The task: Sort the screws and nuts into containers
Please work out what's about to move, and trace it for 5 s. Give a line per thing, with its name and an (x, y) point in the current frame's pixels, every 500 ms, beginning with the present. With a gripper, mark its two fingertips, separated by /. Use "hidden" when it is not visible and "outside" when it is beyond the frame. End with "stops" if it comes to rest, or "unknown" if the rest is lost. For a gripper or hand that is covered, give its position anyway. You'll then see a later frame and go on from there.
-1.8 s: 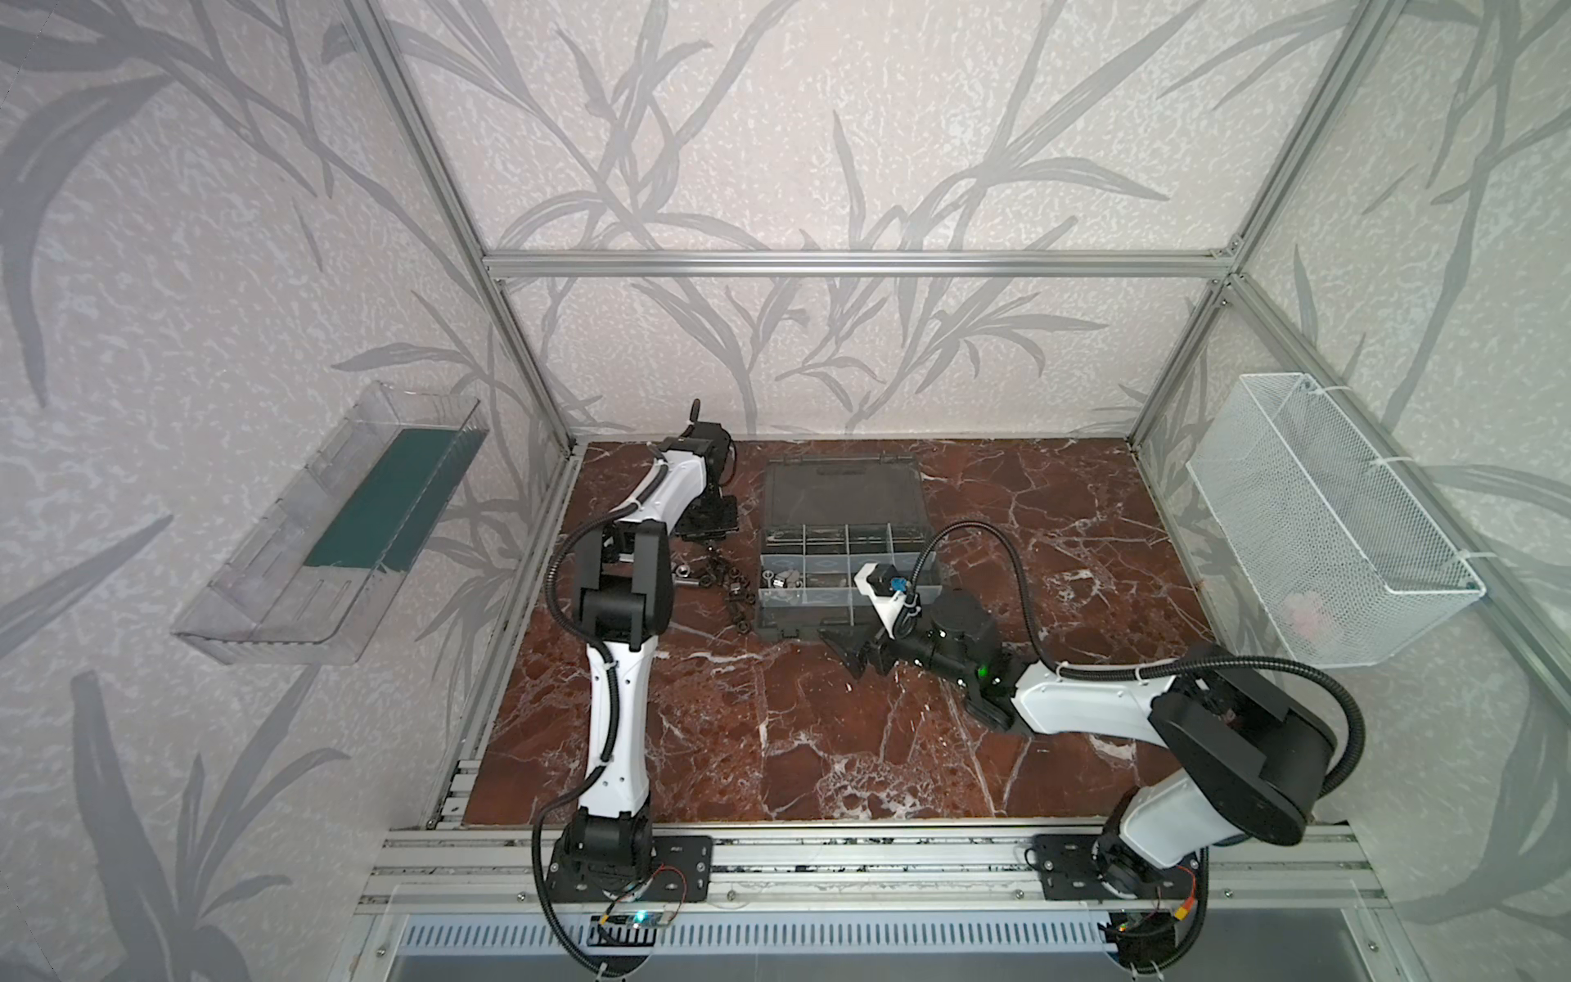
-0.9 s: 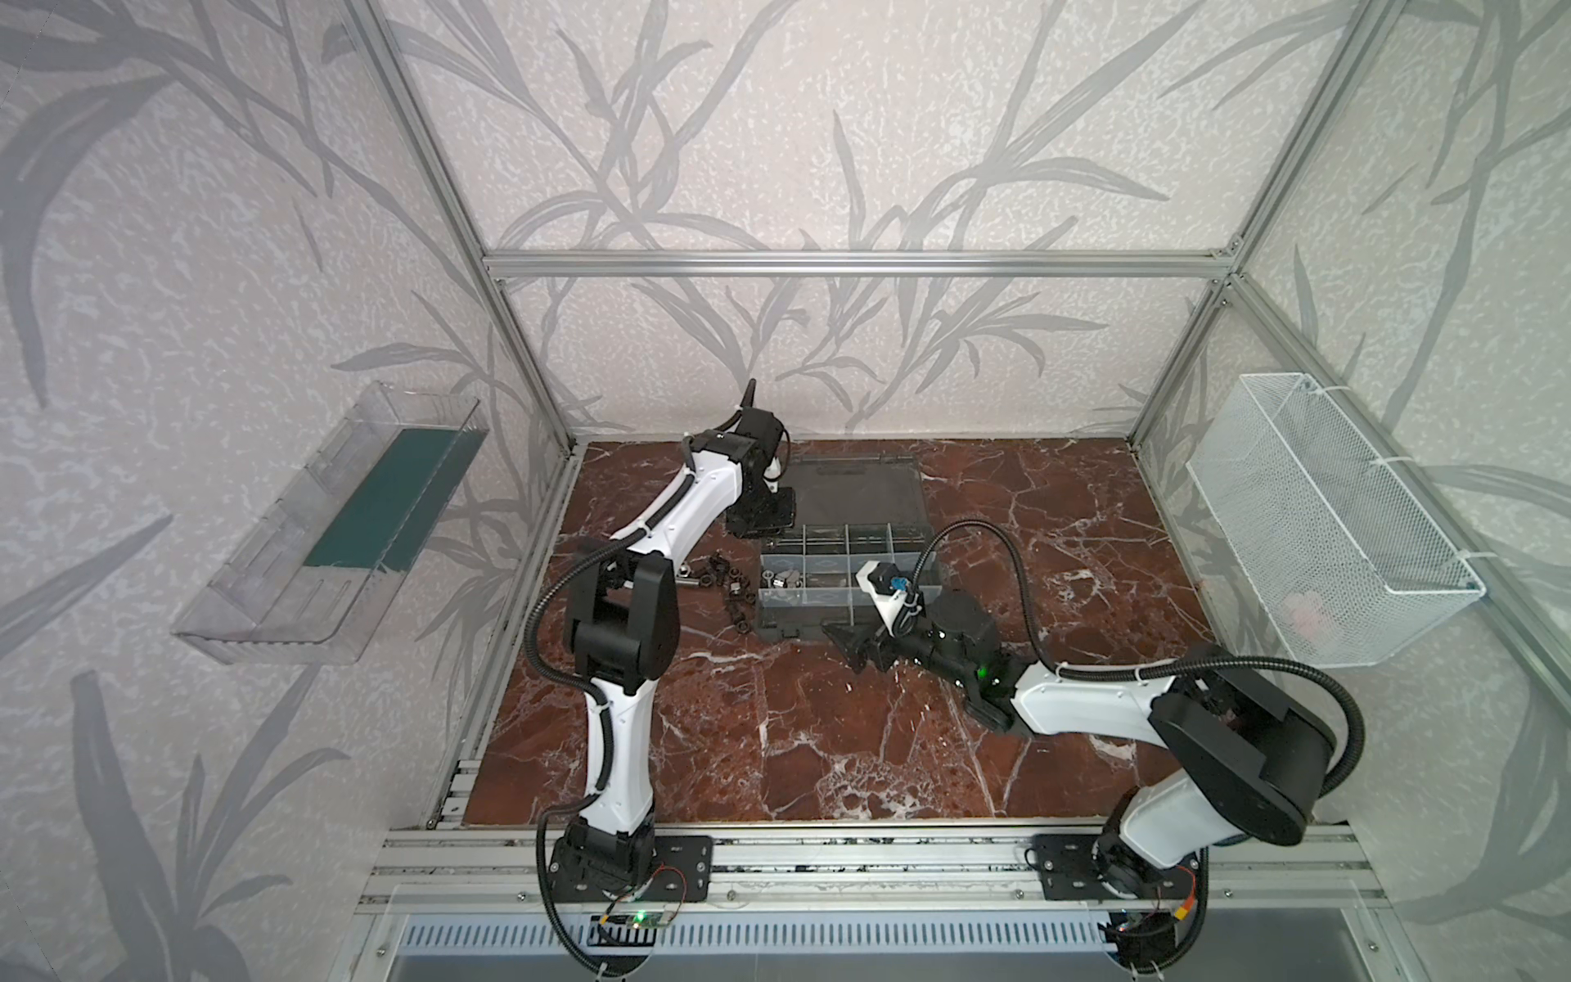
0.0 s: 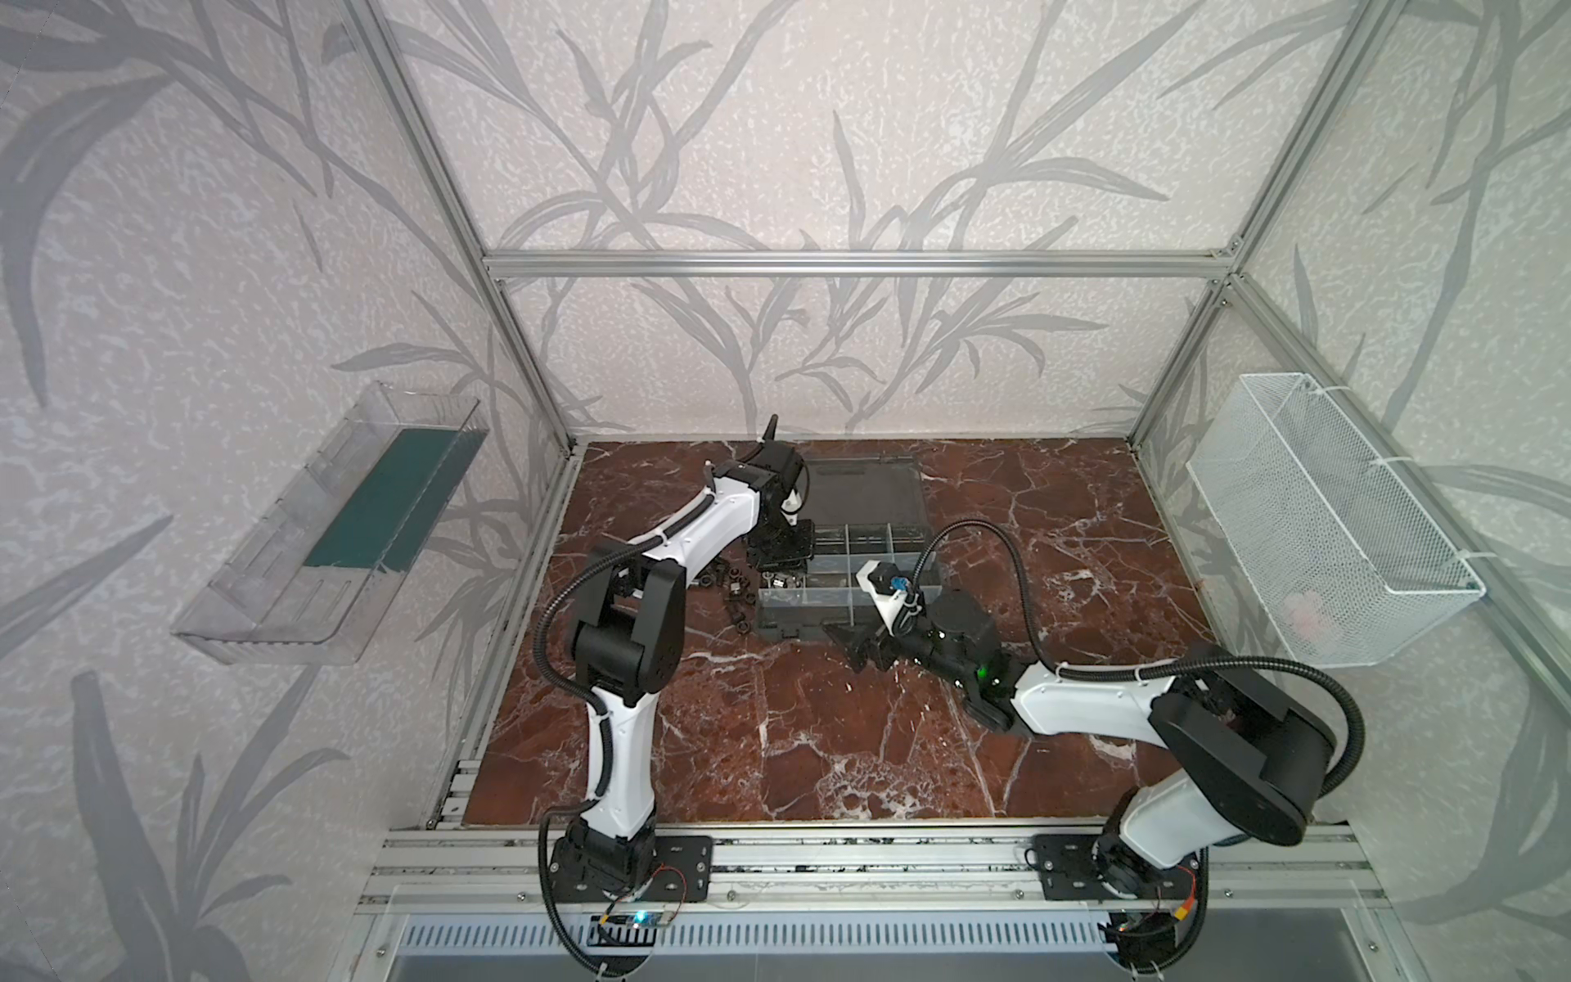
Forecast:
robot's left gripper: (801, 570)/(807, 569) (798, 572)/(806, 571) (795, 574)/(807, 573) (796, 573)/(808, 572) (808, 556)/(820, 554) (812, 566)/(824, 563) (805, 578)/(817, 575) (797, 576)/(809, 573) (780, 571)/(793, 567) (760, 538)/(783, 531) (708, 526)/(740, 513)

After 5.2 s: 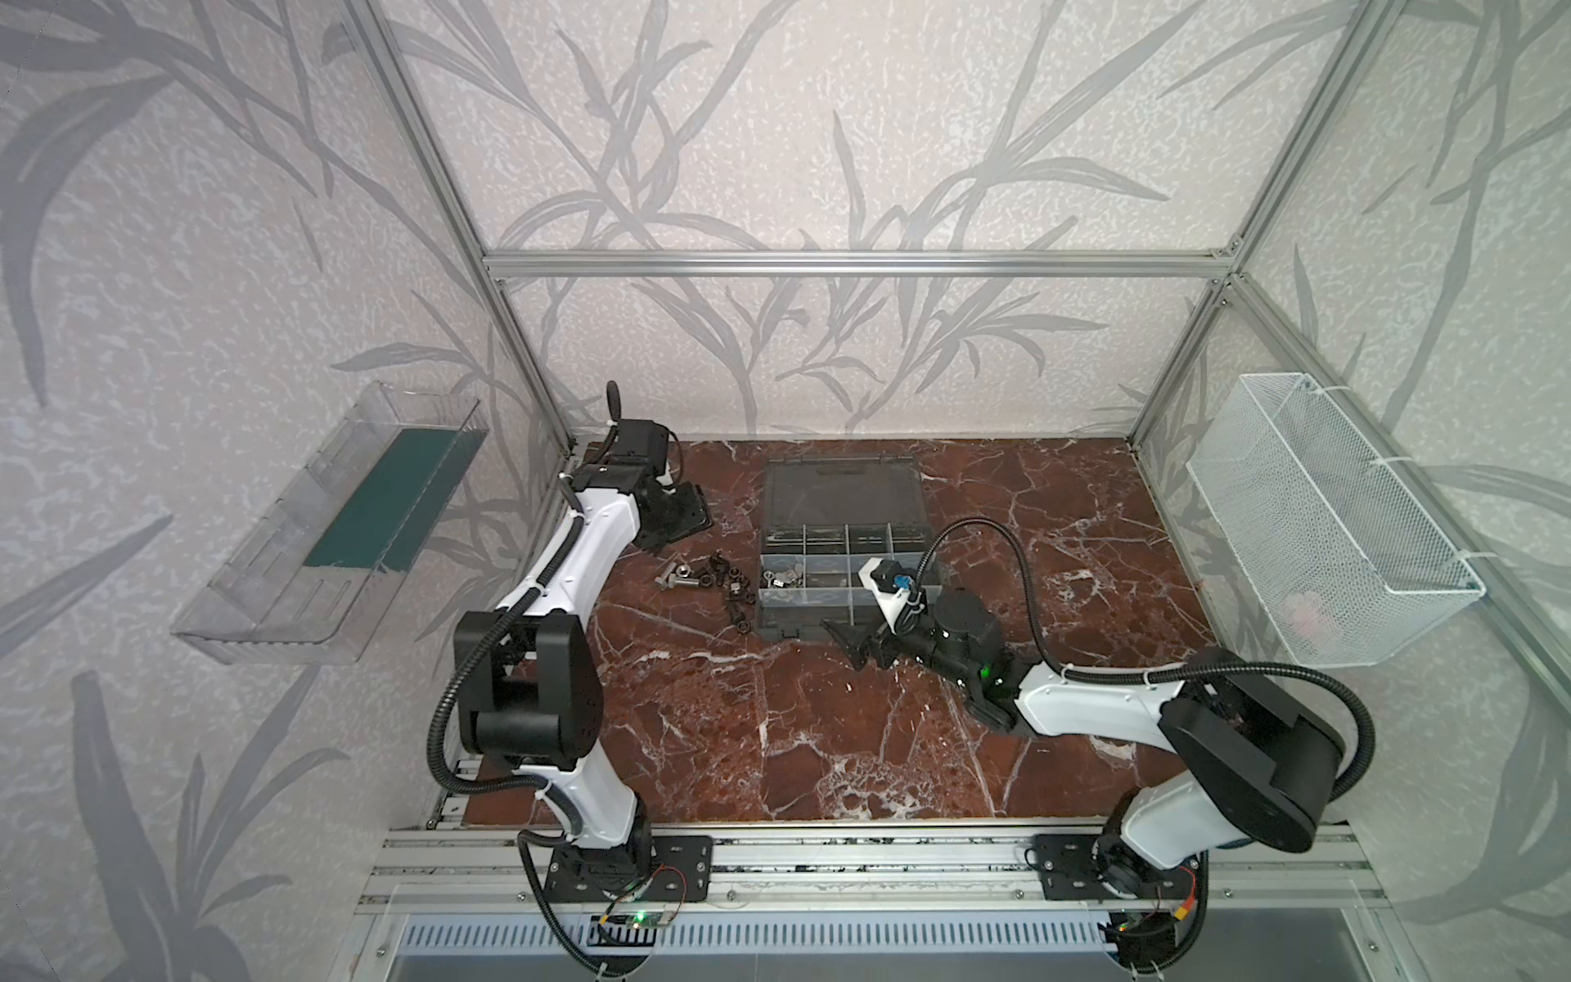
robot's left gripper: (677, 535)/(710, 519) (632, 588)/(667, 572) (647, 590)/(674, 576) (648, 587)/(670, 574) (650, 584)/(661, 578) (653, 582)/(661, 577) (668, 560)/(676, 556) (732, 564)/(741, 562) (783, 588)/(791, 589) (788, 616)/(797, 618) (781, 616)/(793, 620)
robot's right gripper: (823, 621)/(863, 575) (823, 620)/(863, 575) (823, 620)/(863, 575) (823, 620)/(863, 575) (822, 622)/(861, 577) (821, 623)/(860, 578) (821, 623)/(860, 578) (827, 614)/(869, 573) (854, 596)/(901, 565) stops

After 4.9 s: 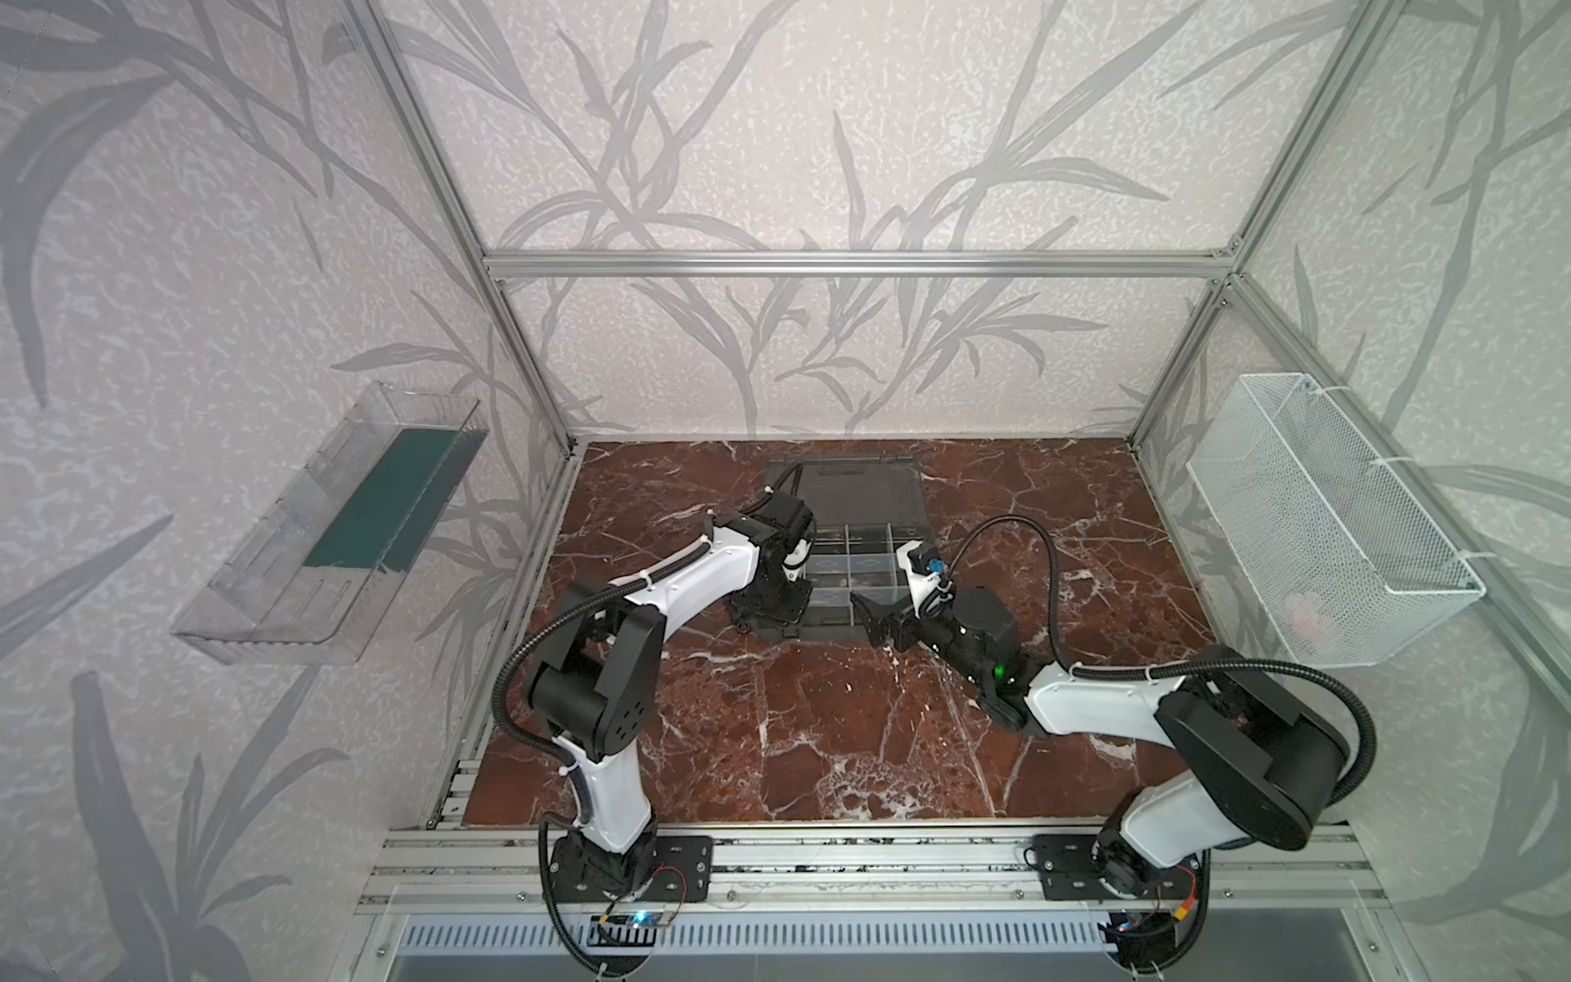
robot's left gripper: (783, 617)/(793, 620) (773, 608)/(793, 615) (699, 547)/(751, 559) (648, 543)/(711, 546) (659, 586)/(717, 573) (655, 605)/(691, 595) (664, 604)/(685, 598) (676, 600)/(683, 598) (680, 586)/(691, 582) stops
robot's right gripper: (853, 592)/(901, 562) (851, 595)/(897, 564) (823, 626)/(864, 581) (804, 653)/(838, 597) stops

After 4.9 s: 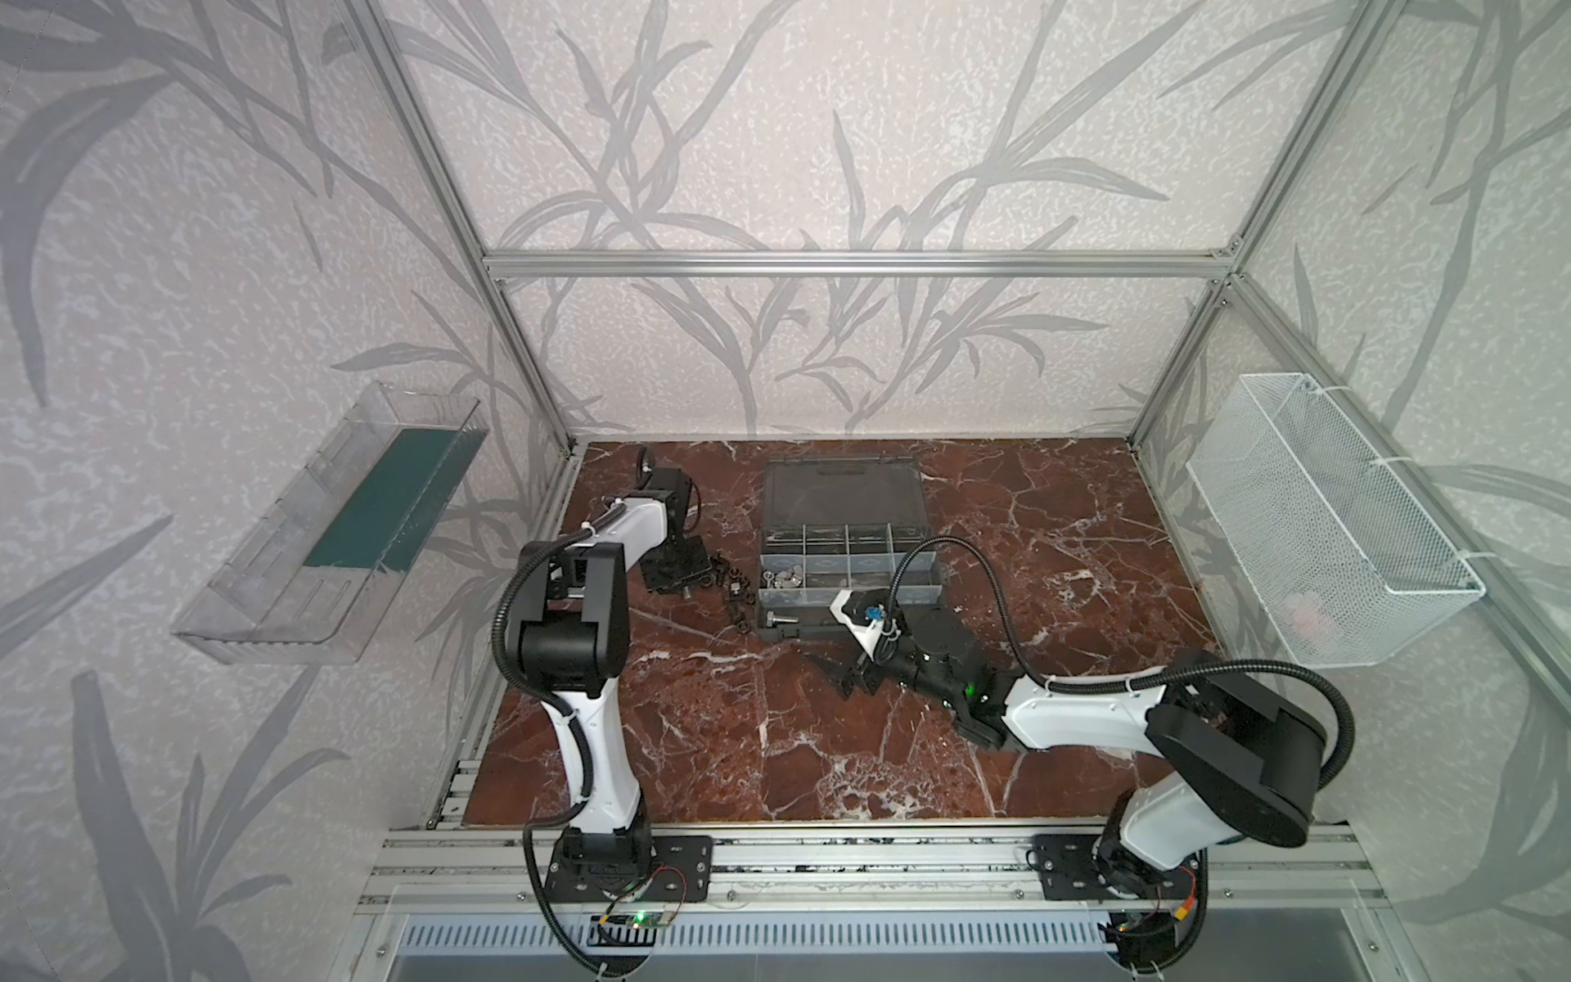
robot's left gripper: (683, 588)/(693, 585) (688, 585)/(692, 584) (747, 552)/(751, 552) (817, 583)/(820, 583) (830, 609)/(833, 610) (828, 612)/(840, 615) (814, 603)/(836, 608) (733, 551)/(774, 548) (739, 568)/(791, 558) (766, 584)/(813, 568) (792, 589)/(836, 575)
robot's right gripper: (804, 654)/(839, 599) (804, 653)/(840, 598) (814, 633)/(855, 585) (834, 616)/(881, 574) stops

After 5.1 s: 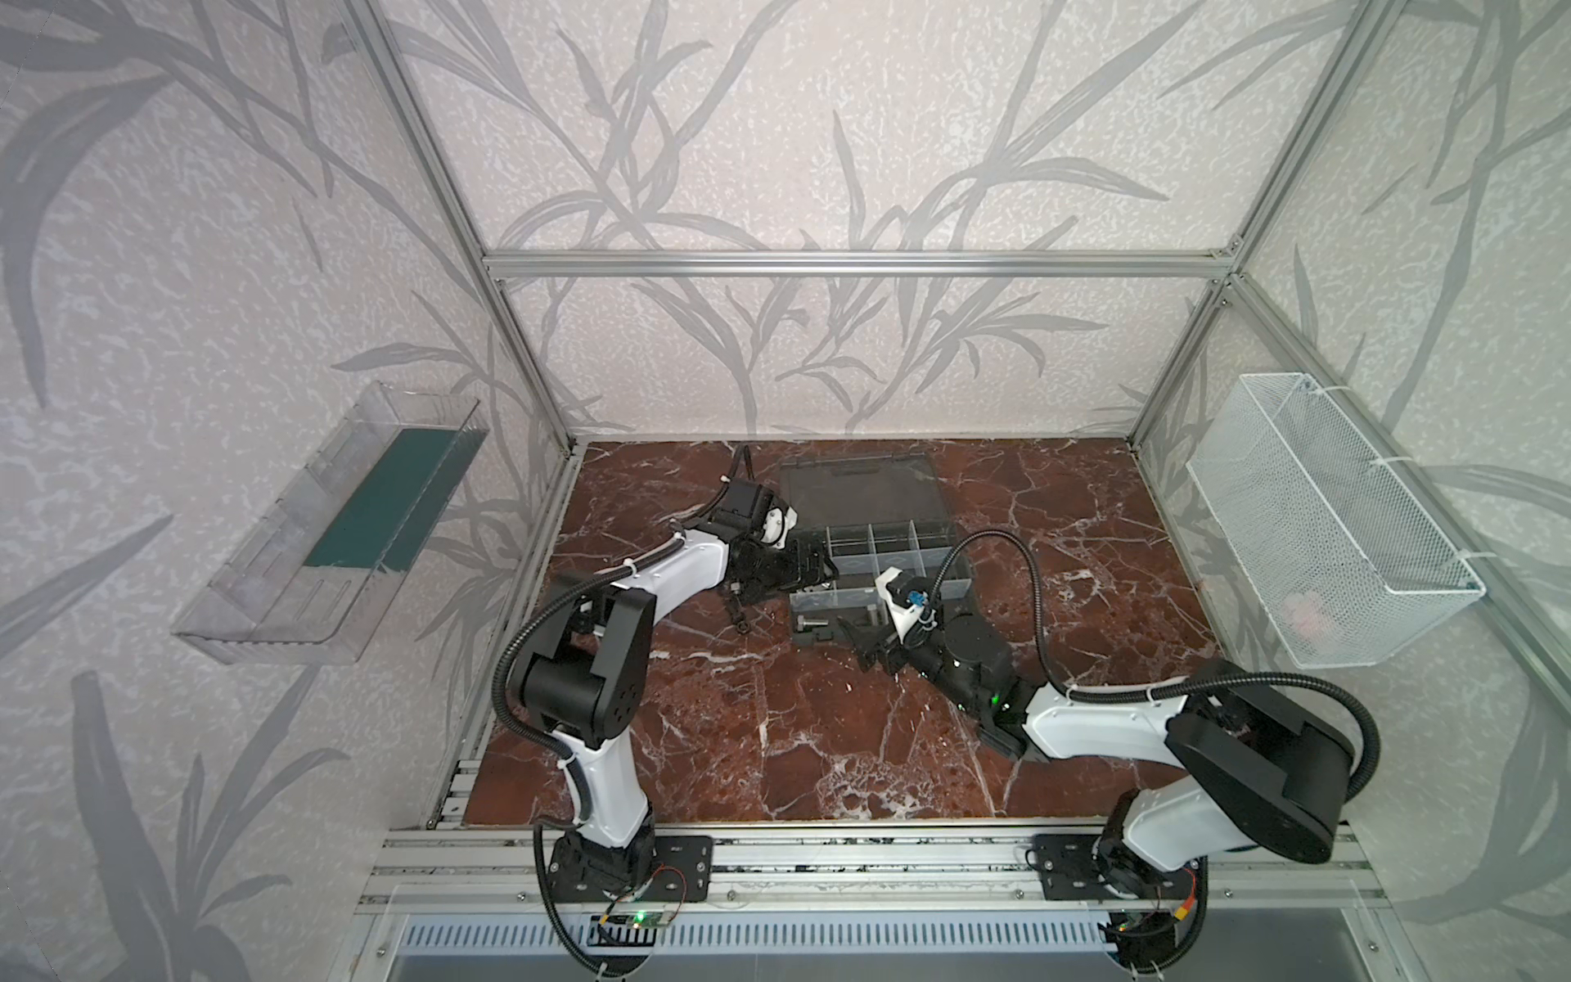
robot's left gripper: (792, 588)/(836, 574) (756, 576)/(805, 566) (711, 573)/(765, 569) (702, 590)/(738, 591) (719, 597)/(750, 597) (720, 595)/(747, 594) (720, 593)/(745, 592) (721, 596)/(745, 595) (722, 593)/(748, 593) (727, 593)/(752, 593) (743, 601)/(769, 602)

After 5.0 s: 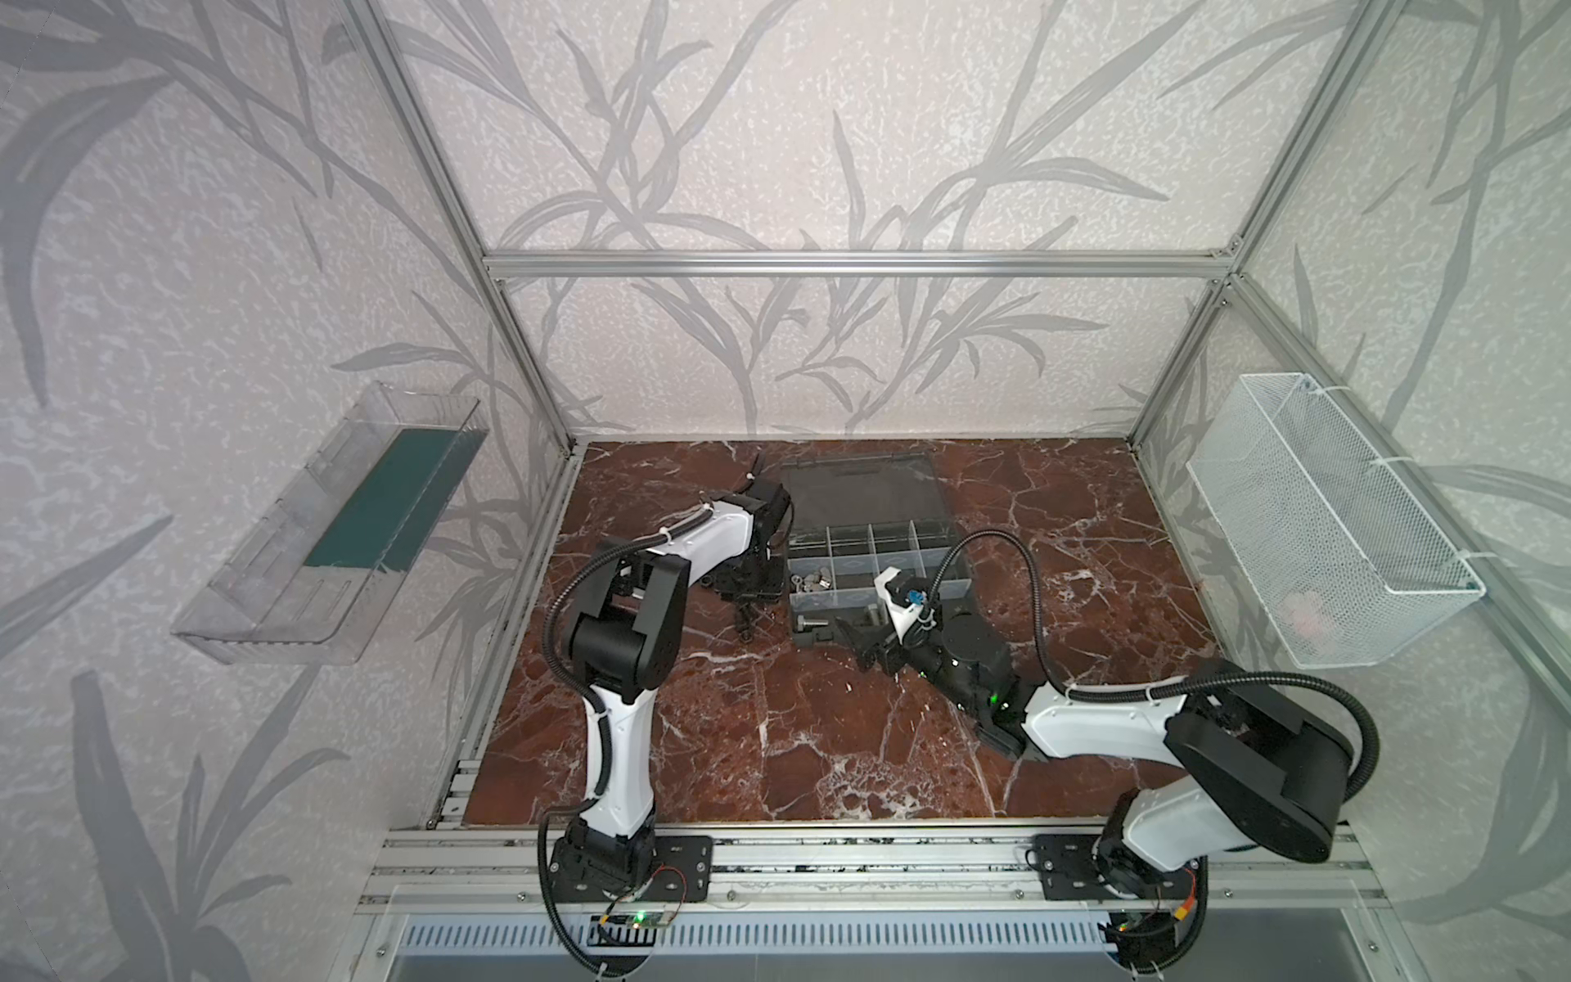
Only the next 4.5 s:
robot's left gripper: (743, 601)/(769, 602) (738, 605)/(764, 608) (733, 609)/(754, 612) (742, 609)/(756, 611) (763, 604)/(780, 606) (759, 614)/(777, 615) (769, 616)/(773, 616) (770, 605)/(772, 605) (794, 579)/(796, 579) (863, 568)/(865, 568)
robot's right gripper: (838, 615)/(886, 575) (837, 615)/(884, 574) (837, 615)/(884, 574) (836, 615)/(883, 575) (836, 615)/(883, 575) (836, 616)/(883, 575) (836, 616)/(883, 575) (839, 607)/(888, 569) (871, 581)/(925, 551) (893, 599)/(945, 566)

